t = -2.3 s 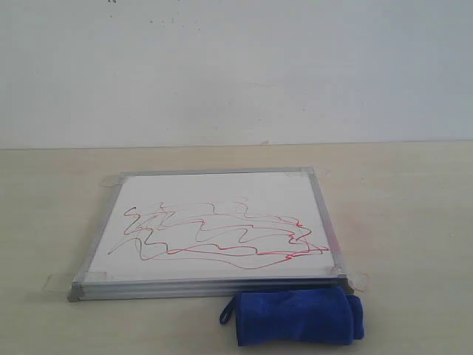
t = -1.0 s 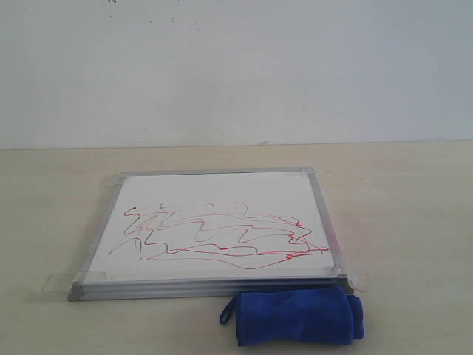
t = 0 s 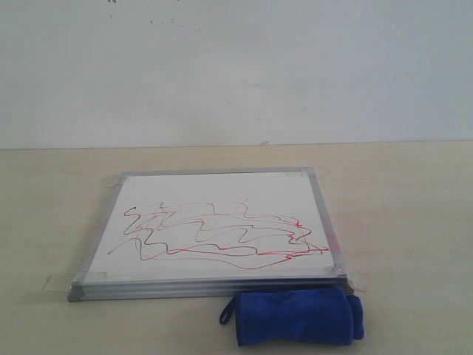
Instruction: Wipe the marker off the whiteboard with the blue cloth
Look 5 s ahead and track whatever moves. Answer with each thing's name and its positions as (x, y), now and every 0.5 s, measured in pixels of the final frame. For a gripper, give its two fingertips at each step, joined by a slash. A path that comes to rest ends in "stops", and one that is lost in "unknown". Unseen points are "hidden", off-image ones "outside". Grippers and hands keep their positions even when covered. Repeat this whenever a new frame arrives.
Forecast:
rolled blue cloth: (297, 317) (297, 317) (297, 317) (297, 317) (297, 317) (297, 316) (298, 316) (309, 316) (318, 306) (265, 223) (234, 179)
robot's right gripper: outside outside outside (331, 247)/(331, 247) (287, 300)/(287, 294) (276, 314)/(274, 271) (288, 343)/(287, 302) (286, 321)/(286, 311) (307, 307)/(310, 297) (257, 218)/(263, 209) (218, 166)/(226, 160)

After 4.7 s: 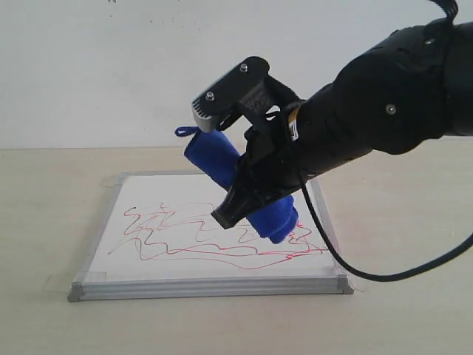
rolled blue cloth: (241, 185) (214, 174) (133, 163) (124, 181) (119, 196) (128, 196) (132, 193) (142, 187) (129, 189) (121, 190) (126, 187)
robot's right gripper: (229, 180)/(236, 173) (214, 171)/(222, 166) (123, 161)/(131, 156) (100, 169)/(108, 165) (101, 193)/(108, 190) (134, 190)/(140, 187) (108, 197)/(114, 192) (135, 182)/(141, 178) (102, 193)/(109, 189) (132, 179)/(138, 176) (102, 188)/(108, 184)

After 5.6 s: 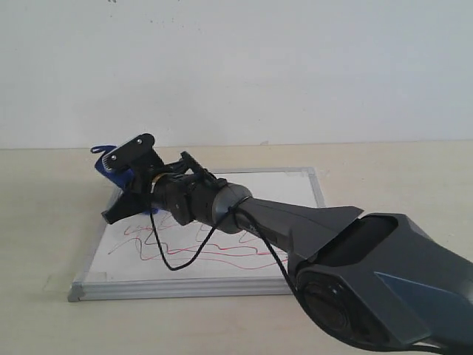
rolled blue cloth: (132, 183) (118, 193) (146, 187) (126, 199) (115, 213) (104, 227) (95, 236) (87, 242) (123, 225) (83, 249) (143, 233)
robot's right gripper: (122, 183)/(128, 179) (99, 200)/(105, 195) (136, 190)/(142, 186) (136, 195)/(141, 190) (120, 212)/(125, 207) (126, 218)/(132, 212) (137, 208)/(143, 204) (73, 250)/(79, 243) (114, 231)/(120, 226) (68, 262)/(74, 255) (175, 224)/(180, 220)

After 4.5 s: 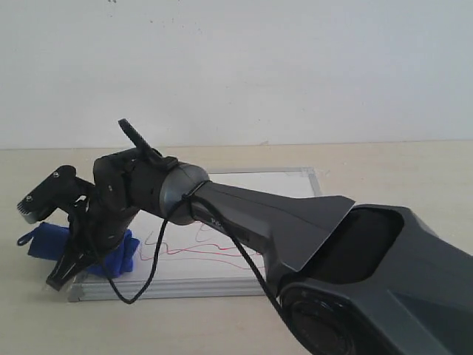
rolled blue cloth: (83, 249) (143, 233) (152, 224) (140, 220) (130, 222) (173, 196) (157, 190) (201, 195) (165, 193) (170, 197) (185, 195)
robot's right gripper: (68, 262)/(74, 255) (175, 224)/(180, 220) (100, 255)/(106, 248) (174, 203)/(180, 199) (119, 225)/(124, 219) (191, 195)/(197, 191) (139, 185)/(146, 182) (200, 189)/(205, 185) (169, 194)/(175, 189) (154, 199)/(159, 194) (224, 196)/(228, 190)

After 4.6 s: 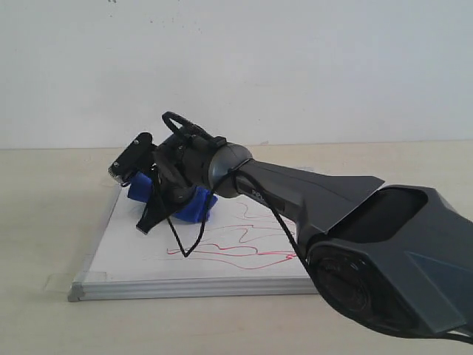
rolled blue cloth: (171, 197) (188, 194) (205, 191) (229, 196) (196, 215) (192, 218) (189, 226) (157, 246) (165, 245) (171, 243) (233, 237)
robot's right gripper: (161, 200)/(165, 194) (240, 193)/(244, 187) (196, 195)/(201, 190) (197, 202)/(201, 196) (220, 209)/(224, 204) (145, 246)/(149, 239) (233, 207)/(238, 202) (98, 285)/(103, 276) (201, 216)/(206, 211) (130, 264)/(136, 257) (214, 232)/(220, 227)

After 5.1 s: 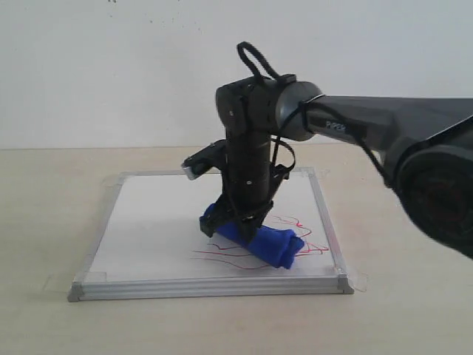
rolled blue cloth: (253, 235) (183, 251) (241, 237) (238, 238) (216, 240) (258, 222) (239, 226) (265, 222) (292, 219) (298, 222) (253, 247)
robot's right gripper: (234, 233)/(240, 228) (164, 264)/(171, 260) (233, 242)/(238, 236) (219, 250)/(224, 245) (213, 237)/(219, 232) (217, 241)/(221, 236) (228, 229)/(233, 223) (270, 218)/(275, 214) (208, 264)/(212, 259) (311, 216)/(317, 214) (223, 259)/(227, 254)

